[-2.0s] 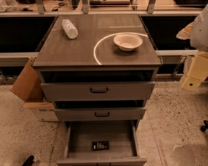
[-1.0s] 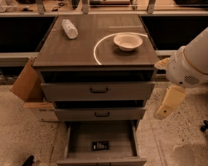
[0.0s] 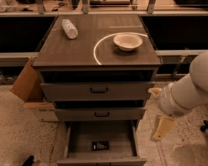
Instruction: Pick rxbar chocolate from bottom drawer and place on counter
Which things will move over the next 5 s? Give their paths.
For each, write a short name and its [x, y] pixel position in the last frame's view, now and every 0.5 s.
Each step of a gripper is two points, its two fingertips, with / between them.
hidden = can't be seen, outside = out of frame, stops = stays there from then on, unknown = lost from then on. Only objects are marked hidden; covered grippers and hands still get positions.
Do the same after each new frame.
robot gripper: [149, 91]/[153, 140] [146, 101]/[149, 147] [139, 110]/[143, 153] [130, 118]/[135, 158] [126, 124]/[131, 162] [124, 127]/[128, 164] [121, 128]/[123, 163] [117, 130]/[118, 162] [113, 130]/[115, 160] [112, 129]/[113, 158] [111, 129]/[112, 157]

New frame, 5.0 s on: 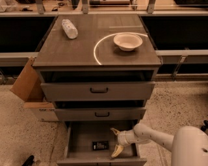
robot gripper: [111, 129]/[112, 157] [110, 128]/[111, 155] [110, 127]/[110, 154] [106, 128]/[107, 154] [103, 128]/[105, 154] [101, 129]/[103, 155] [100, 131]/[102, 155] [99, 132]/[102, 155] [98, 135]/[100, 155] [98, 138]/[99, 152] [98, 140]/[99, 149]

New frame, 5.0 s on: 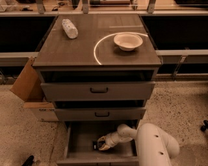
black rxbar chocolate bar: [100, 145] [104, 145] [109, 143] [116, 139] [118, 137] [118, 136] [118, 134] [121, 131] [123, 127] [126, 112] [126, 102]
robot gripper: [98, 140]/[99, 149] [101, 140]/[102, 149] [107, 138]/[108, 148] [113, 135]/[113, 145] [115, 132]/[115, 143] [114, 130]/[116, 142] [114, 128]/[116, 140] [116, 124]/[118, 137] [118, 121]/[120, 133] [121, 106]/[123, 118] [120, 95]/[122, 108]

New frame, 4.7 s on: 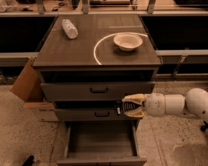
black rxbar chocolate bar: [128, 107] [125, 99] [117, 87] [108, 73] [105, 69] [101, 63] [94, 53] [86, 43] [79, 41] [75, 39] [72, 38]
robot gripper: [122, 100]/[124, 113] [119, 93]/[121, 106] [111, 80]/[115, 94] [102, 67]/[105, 81] [99, 62]/[102, 76] [96, 55]/[98, 70] [89, 45]/[92, 61] [80, 36]/[83, 52] [74, 33]/[77, 48] [71, 31]/[73, 46] [69, 31]/[70, 45]

